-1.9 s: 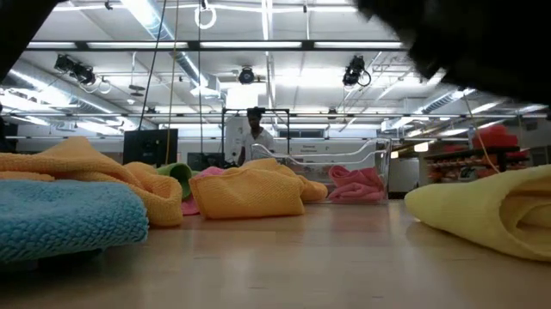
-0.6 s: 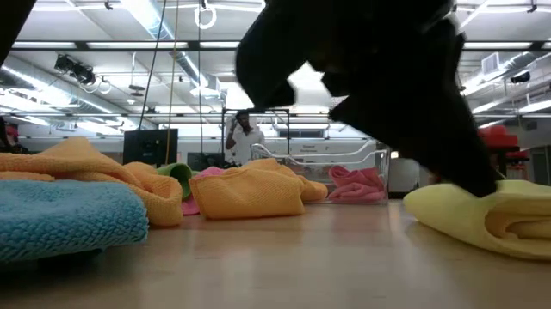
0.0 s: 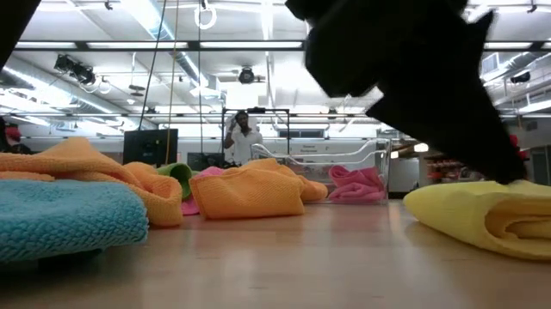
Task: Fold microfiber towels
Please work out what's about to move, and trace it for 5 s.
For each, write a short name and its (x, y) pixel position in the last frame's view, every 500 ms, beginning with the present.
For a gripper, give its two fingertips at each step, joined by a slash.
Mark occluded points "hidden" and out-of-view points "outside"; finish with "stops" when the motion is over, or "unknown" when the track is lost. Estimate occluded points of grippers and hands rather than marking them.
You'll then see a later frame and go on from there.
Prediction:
yellow microfiber towel: (499, 217) (489, 218) (424, 217) (412, 216) stops
robot's left gripper: (506, 168)/(522, 182) (490, 85)/(499, 80) (477, 40)/(493, 21) (507, 45)/(544, 24) (515, 36)/outside (519, 32)/outside (520, 32)/outside (523, 30)/outside (487, 68)/(520, 51) (483, 73)/(513, 57) (530, 84)/outside
robot's right gripper: outside outside (479, 189)/(445, 184) (545, 134)/(498, 146) outside/(511, 147) outside/(511, 147) outside/(511, 147) (539, 129)/(499, 143) (525, 126)/(491, 140) (507, 122)/(479, 135) outside/(539, 143)

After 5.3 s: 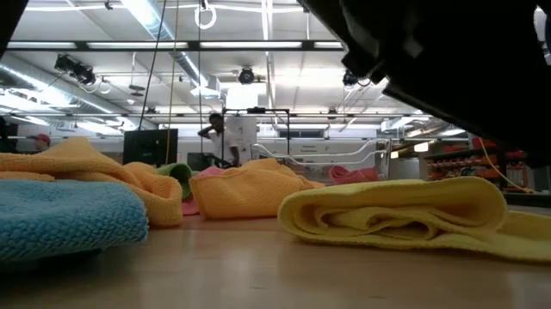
yellow microfiber towel: (412, 216) (405, 218) (405, 215) (399, 183) (405, 177) (412, 179) (414, 177) (421, 175) (433, 181) (448, 191) (460, 199)
robot's left gripper: (520, 142)/outside (434, 196)/(446, 227) (431, 208)/(432, 210) (429, 130)/(430, 130) (438, 116)/(439, 116) (442, 121)/(445, 122) (449, 117)/(453, 118) (461, 116)/(468, 115) (475, 147)/(482, 147) (502, 166)/(517, 168) (539, 107)/outside
robot's right gripper: outside/(526, 164) outside/(524, 155) outside/(535, 149) outside/(523, 149) outside (542, 227)/(499, 227) (533, 205)/(489, 213) (425, 176)/(412, 188) (425, 232)/(408, 232) (470, 213)/(438, 218) (469, 214)/(438, 220)

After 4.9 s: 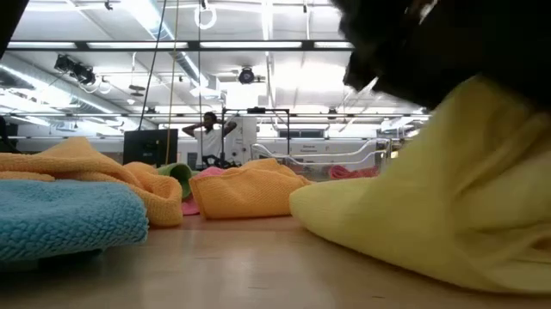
yellow microfiber towel: (460, 199) (462, 200) (463, 200) (465, 198) (462, 208) (463, 213) (461, 218) (458, 226) stops
robot's left gripper: (521, 130)/outside (455, 52)/(505, 18) (410, 161)/(435, 166) (395, 201)/(417, 216) (396, 201)/(417, 214) (401, 199)/(423, 210) (368, 190)/(380, 199) (363, 191)/(371, 200) (378, 134)/(373, 144) (416, 178)/(383, 261) (422, 194)/(387, 280)
robot's right gripper: (468, 210)/(437, 217) (470, 221)/(440, 224) (472, 224)/(442, 227) (487, 223)/(450, 227) outside/(503, 165) (475, 62)/(429, 107) (501, 175)/(437, 187) (547, 236)/(464, 223) (531, 99)/(464, 124) (536, 94)/(474, 116) (515, 89)/(464, 111)

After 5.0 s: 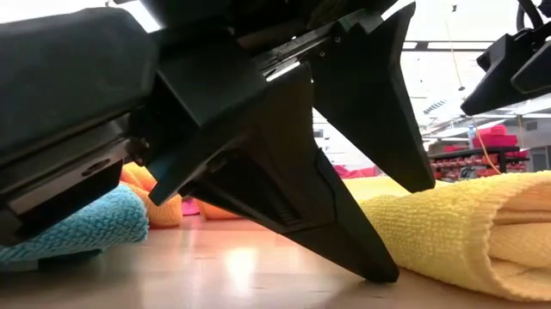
yellow microfiber towel: (456, 228) (458, 228) (467, 225) (463, 188) (459, 175) (457, 171) (455, 167) (451, 163) (455, 167) (465, 179) (476, 209)
robot's left gripper: (422, 194)/(387, 280) (444, 201)/(420, 284) (476, 232)/(480, 284) (474, 197)/(479, 203) (485, 152)/(494, 153) (488, 150)/(497, 149) (504, 134)/(512, 132) (500, 125)/(508, 122) (508, 125)/(522, 121) (453, 96)/(491, 73) (459, 206)/(493, 213)
robot's right gripper: (515, 89)/(464, 111) (515, 88)/(464, 111) (521, 63)/(464, 99) outside/(543, 77) outside/(475, 98) outside/(494, 16) outside/(478, 108) outside/(468, 157) outside/(488, 175) outside/(539, 184) outside

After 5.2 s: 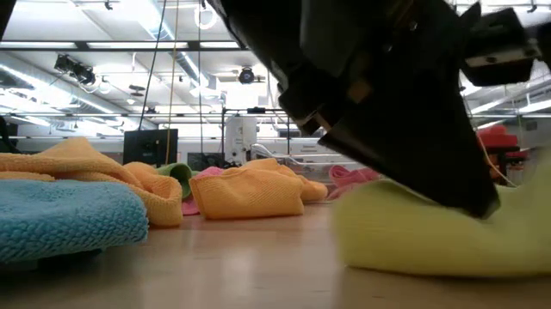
yellow microfiber towel: (480, 221) (486, 205) (523, 215) (548, 213) hidden (536, 134) (516, 146) (496, 158) (501, 173) (508, 185) (504, 174)
robot's left gripper: (464, 200)/(493, 207) (468, 201)/(486, 207) (446, 71)/(453, 69) (402, 111)/(405, 111) (340, 58)/(341, 58) (386, 98)/(387, 99) outside (509, 109)/(518, 106) (440, 165)/(442, 165) (385, 213)/(386, 213) (406, 220)/(407, 221)
robot's right gripper: outside outside outside outside outside outside (473, 71)/(470, 69) (509, 151)/(501, 149) outside outside outside

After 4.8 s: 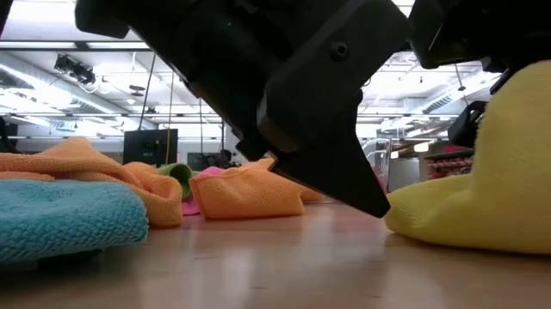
yellow microfiber towel: (504, 180) (502, 164) (494, 177) (489, 202) (487, 207) (484, 212) (483, 214) (484, 211) (489, 203) stops
robot's left gripper: (383, 208)/(386, 209) (425, 221)/(429, 222) (423, 225)/(427, 226) (423, 226)/(427, 227) (420, 228)/(425, 230) (385, 184)/(388, 185) (467, 131)/(486, 128) (445, 182)/(515, 188) (440, 201)/(495, 210) stops
robot's right gripper: outside outside outside/(502, 197) (505, 196)/(449, 214) (489, 229)/(434, 235) (504, 248)/(445, 249) (506, 248)/(447, 250) (504, 247)/(446, 250) (464, 146)/(422, 165) (502, 45)/(438, 82) (496, 105)/(448, 124)

